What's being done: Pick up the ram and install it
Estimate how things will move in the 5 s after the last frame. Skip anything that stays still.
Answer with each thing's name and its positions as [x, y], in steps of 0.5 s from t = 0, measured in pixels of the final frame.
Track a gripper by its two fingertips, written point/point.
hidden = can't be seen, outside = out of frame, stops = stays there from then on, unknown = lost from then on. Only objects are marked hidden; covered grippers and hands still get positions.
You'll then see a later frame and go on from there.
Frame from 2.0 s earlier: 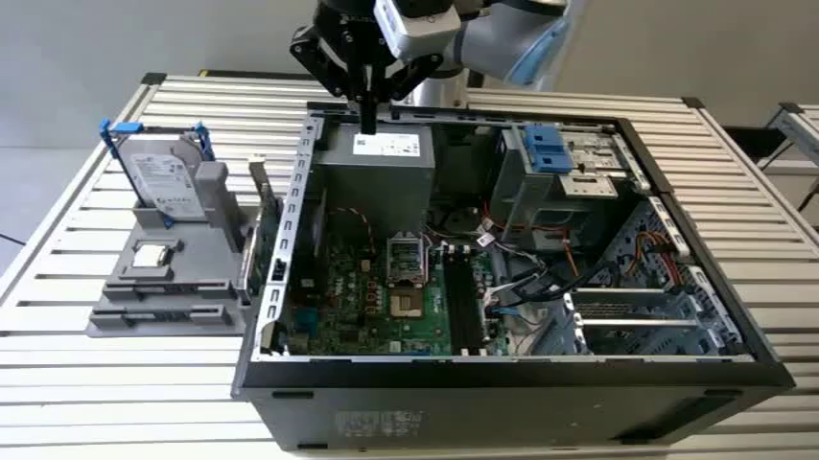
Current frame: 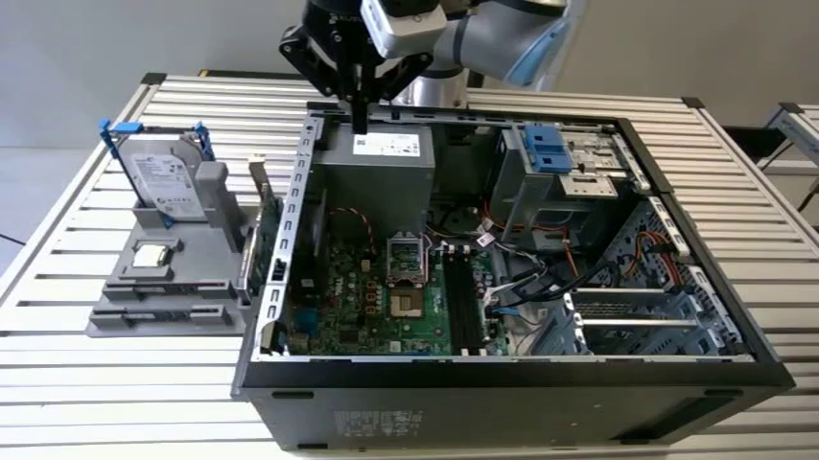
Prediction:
gripper: [362, 129]/[362, 129] [355, 129]/[355, 129] [350, 129]/[350, 129] [344, 128]/[344, 128] [337, 128]/[337, 128] [329, 128]/[329, 128] [321, 128]/[321, 128] [312, 128]/[312, 128] [304, 127]/[304, 127] [293, 127]/[293, 127] [285, 127]/[285, 127]

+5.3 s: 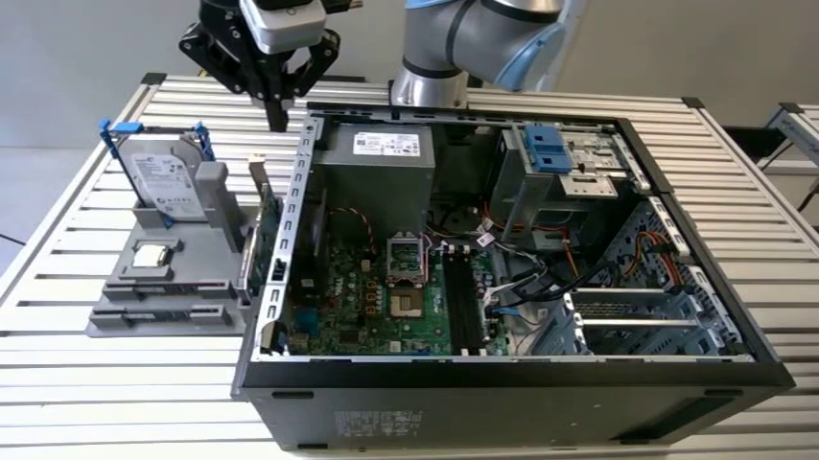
gripper: [281, 127]/[281, 127] [271, 126]/[271, 126] [263, 126]/[263, 126] [255, 126]/[255, 126] [246, 126]/[246, 126] [236, 125]/[236, 125] [225, 125]/[225, 125] [215, 125]/[215, 125] [204, 124]/[204, 124] [194, 124]/[194, 124] [183, 124]/[183, 124]

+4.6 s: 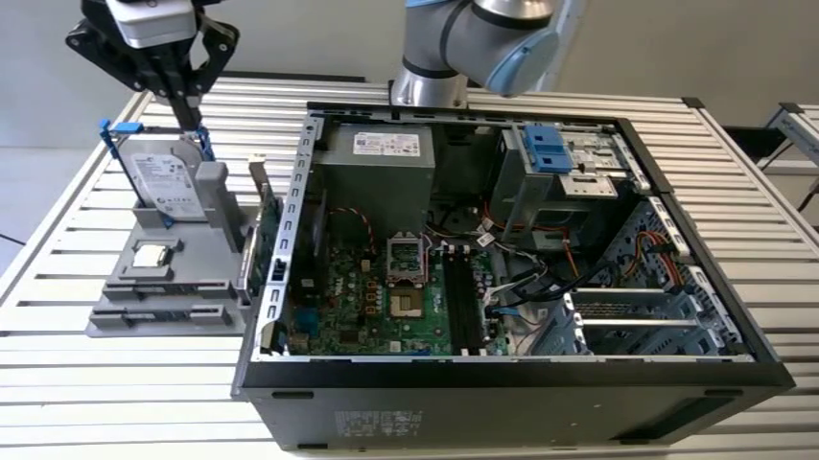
gripper: [192, 124]/[192, 124] [180, 124]/[180, 124] [168, 123]/[168, 123] [156, 123]/[156, 123] [145, 123]/[145, 123] [136, 122]/[136, 122] [128, 122]/[128, 122] [126, 122]/[126, 122] stops

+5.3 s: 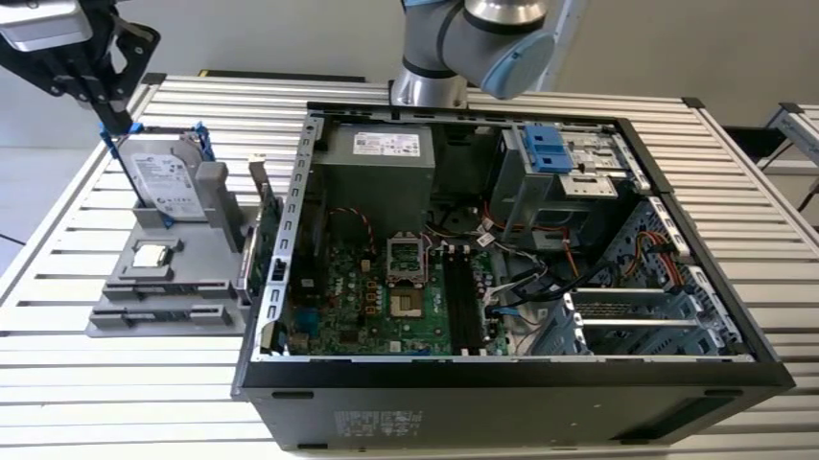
gripper: [122, 129]/[122, 129] [120, 132]/[120, 132] [118, 136]/[118, 136] [116, 139]/[116, 139] [114, 142]/[114, 142] [112, 146]/[112, 146] [110, 149]/[110, 149] [107, 153]/[107, 153] [105, 157]/[105, 157] [102, 162]/[102, 162] [99, 166]/[99, 166]

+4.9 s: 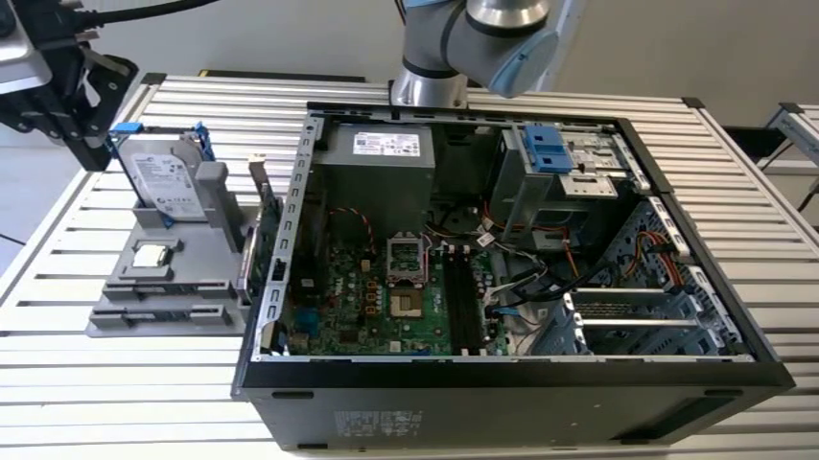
gripper: [100, 165]/[100, 165] [97, 169]/[97, 169] [95, 173]/[95, 173] [93, 177]/[93, 177] [91, 181]/[91, 181] stops

